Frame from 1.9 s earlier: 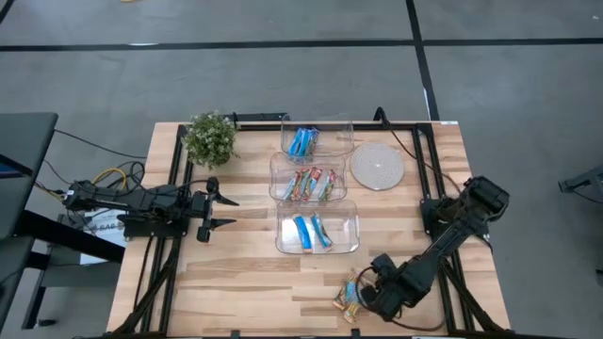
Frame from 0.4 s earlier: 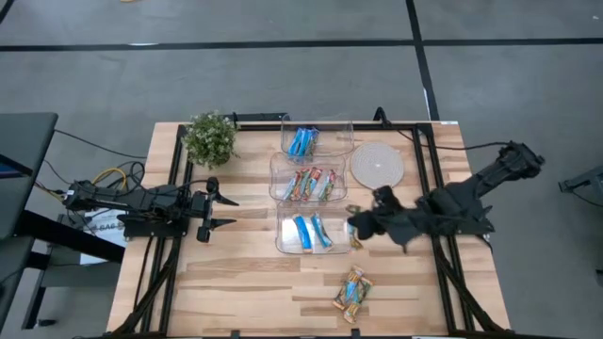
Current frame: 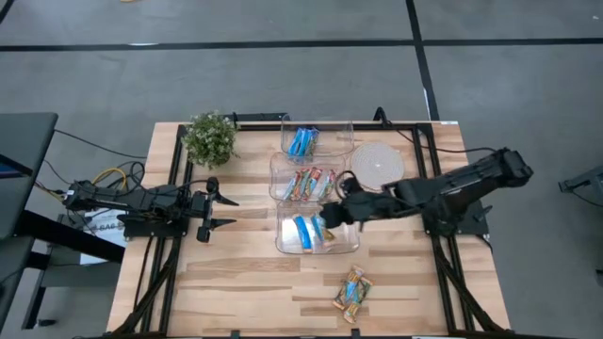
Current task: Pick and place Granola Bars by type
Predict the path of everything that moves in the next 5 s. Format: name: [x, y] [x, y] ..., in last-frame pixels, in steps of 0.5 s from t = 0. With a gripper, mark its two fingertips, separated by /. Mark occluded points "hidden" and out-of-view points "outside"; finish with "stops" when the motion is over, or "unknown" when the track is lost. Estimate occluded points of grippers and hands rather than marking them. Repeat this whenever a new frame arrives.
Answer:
green and gold granola bar: [325, 224] [321, 227] [317, 230] [313, 231] stops
robot's right gripper: [321, 214]/[322, 214] [309, 218]/[310, 217] [309, 224]/[310, 224] [308, 222]/[311, 221] [309, 223]/[313, 222] [311, 232]/[314, 230] [328, 268]/[330, 265] [363, 295]/[366, 293] [369, 300]/[374, 299] [353, 302]/[365, 301] [354, 303]/[369, 303]

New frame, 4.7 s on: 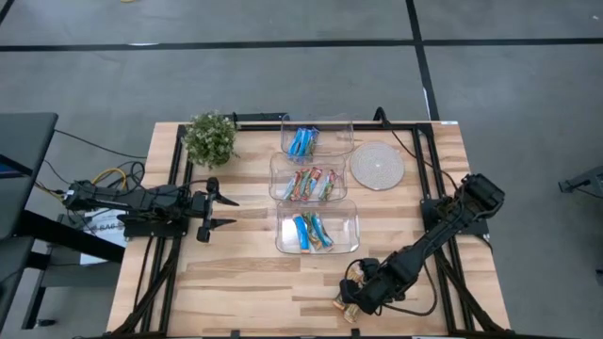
blue and gold granola bar: [358, 300] [358, 300] [358, 301] [355, 302] [340, 281] [324, 249] [318, 224] [328, 217] [332, 228] stops
robot's right gripper: [355, 301]/[370, 301] [352, 305]/[367, 305] [359, 305]/[365, 305] [358, 306]/[358, 306] [337, 289]/[337, 289] [316, 238]/[316, 238] [313, 224]/[313, 224] [330, 217]/[330, 217] [331, 229]/[331, 229] [332, 236]/[332, 236] [330, 236]/[333, 234]

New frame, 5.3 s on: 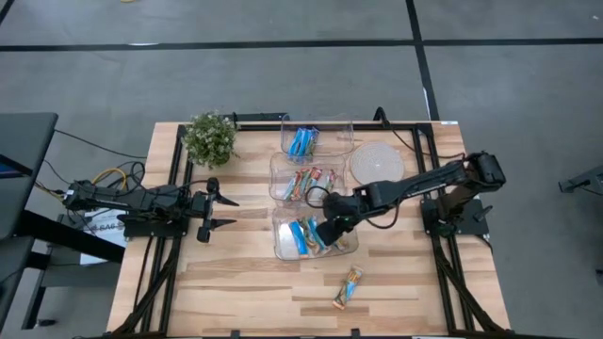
blue and gold granola bar: [349, 287] [349, 287] [349, 287] [349, 287] [349, 287] [349, 287] [349, 287] [351, 287] hidden hidden [322, 250]
robot's right gripper: [327, 234]/[331, 231] [329, 238]/[332, 237] [346, 288]/[349, 287] [352, 311]/[356, 311] [346, 299]/[355, 299] [343, 288]/[358, 290] [343, 288]/[358, 289] [354, 291]/[359, 292] [354, 299]/[355, 299] [348, 301]/[348, 301] [327, 267]/[327, 267]

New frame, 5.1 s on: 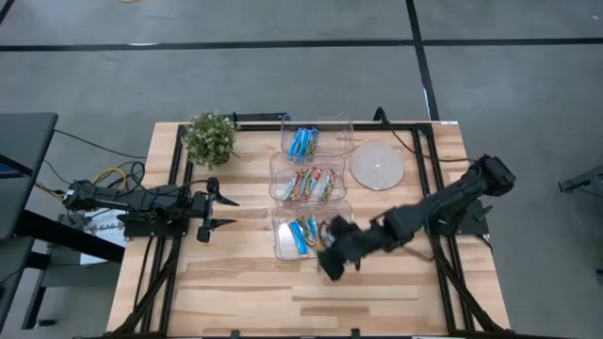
blue and gold granola bar: [322, 250] [318, 225] [318, 216] [327, 228] [329, 234] stops
robot's right gripper: [321, 256]/[321, 256] [308, 212]/[308, 212] [326, 212]/[326, 212] [332, 232]/[332, 232] [332, 237]/[333, 235] [318, 238]/[323, 230] [322, 227]/[322, 216] [374, 236]/[368, 225] [387, 234]/[380, 223] [389, 230]/[383, 219] [386, 226]/[381, 214]

